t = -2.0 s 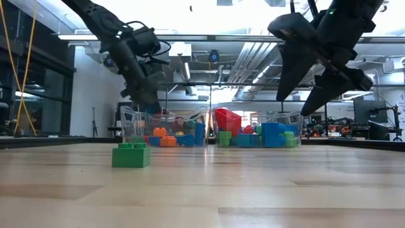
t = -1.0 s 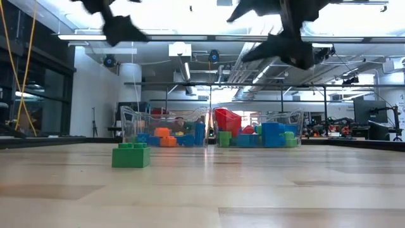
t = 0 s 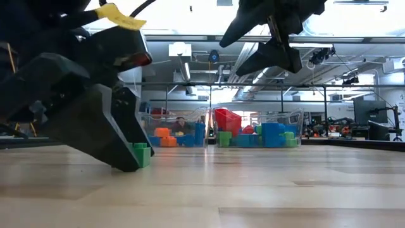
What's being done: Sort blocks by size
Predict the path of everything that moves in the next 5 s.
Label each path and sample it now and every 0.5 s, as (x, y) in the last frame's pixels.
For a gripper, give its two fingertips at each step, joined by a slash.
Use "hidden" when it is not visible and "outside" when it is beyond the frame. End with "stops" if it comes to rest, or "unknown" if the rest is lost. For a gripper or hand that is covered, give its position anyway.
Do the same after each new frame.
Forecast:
green square block: (132, 156) (123, 140) (156, 90) (157, 119) (153, 137) stops
small blue block: hidden hidden hidden hidden hidden hidden hidden hidden (299, 108) (198, 85) (186, 131)
robot's left gripper: (154, 161)/(143, 175) (146, 152)/(144, 152) (162, 95)/(165, 93) (159, 114)/(164, 113) (172, 85)/(182, 70) (180, 22)/outside (179, 19)/outside (178, 21)/outside outside outside outside
robot's right gripper: (222, 48)/(237, 74) (221, 45)/(236, 72) (232, 23)/(245, 45) (234, 33)/(248, 52) (242, 24)/(257, 52) outside outside outside (261, 110)/(276, 116) (189, 66)/(196, 72) (179, 58)/(197, 75)

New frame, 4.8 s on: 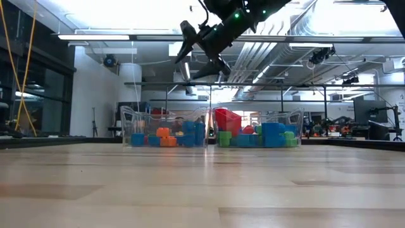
small blue block: (189, 127) (183, 137) stops
small orange block: hidden hidden hidden hidden hidden hidden hidden hidden (278, 104) (191, 104) (188, 129)
robot's right gripper: (176, 63)/(192, 78) (223, 61)/(243, 77) outside outside outside outside outside outside (233, 94)/(242, 102) (176, 87)/(185, 95) (189, 81)/(207, 90)

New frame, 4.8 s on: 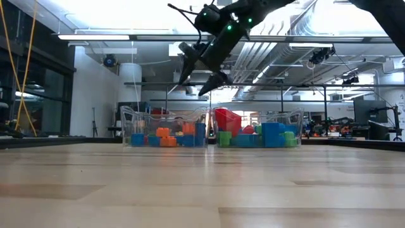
small orange block: (189, 129) (188, 130) (187, 132) (187, 133) (187, 133) (187, 133) (187, 133) (187, 133) (189, 134) (192, 138) (192, 138)
red block: hidden hidden hidden hidden hidden hidden hidden (193, 77) (178, 127) (180, 130) (180, 130)
robot's right gripper: (179, 84)/(197, 95) (235, 77)/(249, 85) outside outside outside outside (359, 111)/(345, 109) (188, 77)/(194, 79) (179, 68)/(195, 78) (308, 65)/(334, 82) outside

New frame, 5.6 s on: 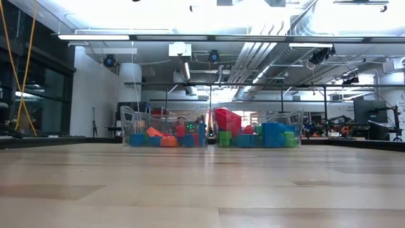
blue block: hidden hidden hidden hidden hidden hidden hidden (344, 107) (209, 61) (192, 114) (188, 126)
robot's left gripper: outside outside outside outside outside outside outside outside outside outside (152, 21)/outside
robot's right gripper: outside outside outside outside outside outside outside (323, 111)/(323, 110) (201, 60)/(208, 65) (180, 69)/(191, 79) (203, 47)/(214, 54)

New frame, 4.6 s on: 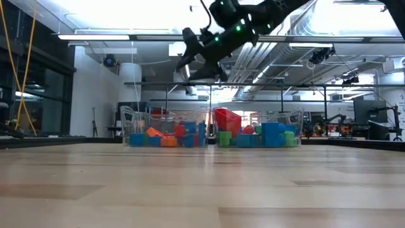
long orange block: hidden hidden hidden hidden (9, 149) (116, 89) (176, 74) (180, 105) (167, 128) (165, 132) (165, 132)
robot's left gripper: outside (127, 43)/outside (25, 101)/(42, 73) outside outside (108, 86)/(110, 86) (184, 78)/(187, 75) (178, 81)/(185, 74) (191, 44)/(194, 23) (130, 30)/(127, 10) (113, 25)/(113, 24)
robot's right gripper: (177, 68)/(188, 79) (214, 45)/(224, 51) (239, 58)/(248, 60) (240, 59)/(248, 60) (246, 59)/(253, 60) (264, 17)/(273, 26) outside outside outside outside outside

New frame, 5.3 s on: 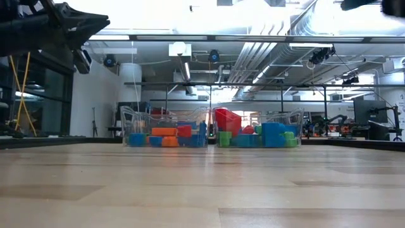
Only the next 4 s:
robot's left gripper: (111, 22)/(110, 20) (111, 22)/(110, 21) (106, 22)/(105, 20) (99, 53)/(98, 51) (99, 54)/(99, 52) (100, 55)/(100, 53) (101, 58)/(100, 58) stops
robot's right gripper: (343, 9)/(343, 11) (305, 48)/(305, 48) (309, 61)/(309, 61) (312, 86)/(312, 86) (315, 58)/(315, 58) stops

